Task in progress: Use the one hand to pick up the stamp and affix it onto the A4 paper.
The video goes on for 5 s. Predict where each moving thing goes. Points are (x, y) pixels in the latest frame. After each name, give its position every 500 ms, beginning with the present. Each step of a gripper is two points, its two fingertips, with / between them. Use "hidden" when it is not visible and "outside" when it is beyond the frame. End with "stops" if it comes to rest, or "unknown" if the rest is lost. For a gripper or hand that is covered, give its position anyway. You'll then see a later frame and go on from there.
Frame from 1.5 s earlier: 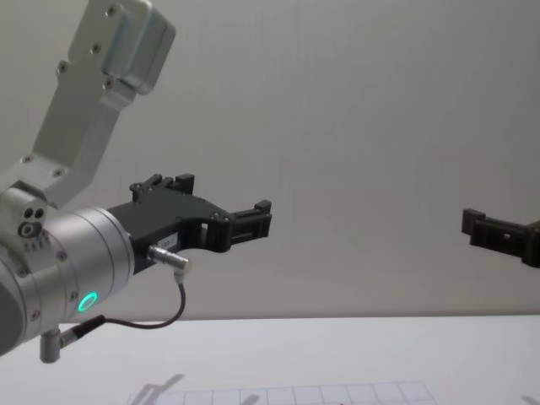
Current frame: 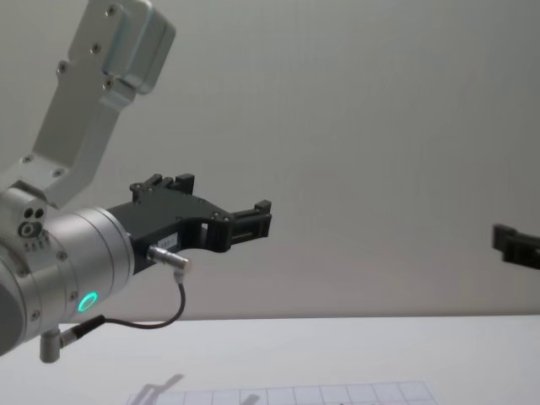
wooden stamp: hidden hidden hidden hidden hidden hidden (526, 386) (479, 362) (414, 375) (376, 402) (359, 401)
grid paper with red writing: (289, 397) (289, 397) (289, 397) (289, 397) (289, 397) (289, 397) (289, 397) (289, 397) (285, 397) (273, 396) (257, 395)
right gripper: (499, 235)/(538, 211) (538, 296)/(538, 274) outside outside outside outside outside (468, 366)/(492, 353) (404, 379)/(427, 370) (367, 403)/(391, 402) (351, 403)/(377, 402)

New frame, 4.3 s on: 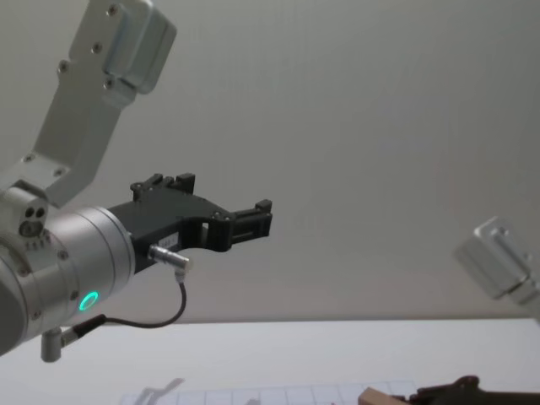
wooden stamp: (382, 402) (366, 401) (343, 390) (346, 243) (385, 208) (449, 247) (512, 286) (526, 333) (533, 356) (535, 371) (536, 385)
grid paper with red writing: (279, 397) (264, 395) (235, 390) stops
right gripper: (374, 403)/(397, 402) (358, 403)/(383, 402) (333, 402)/(359, 389) (334, 253)/(357, 240) (372, 217)/(395, 204) (435, 256)/(459, 244) (498, 295)/(523, 283) (518, 347)/(537, 334) (533, 372)/(538, 359) outside outside

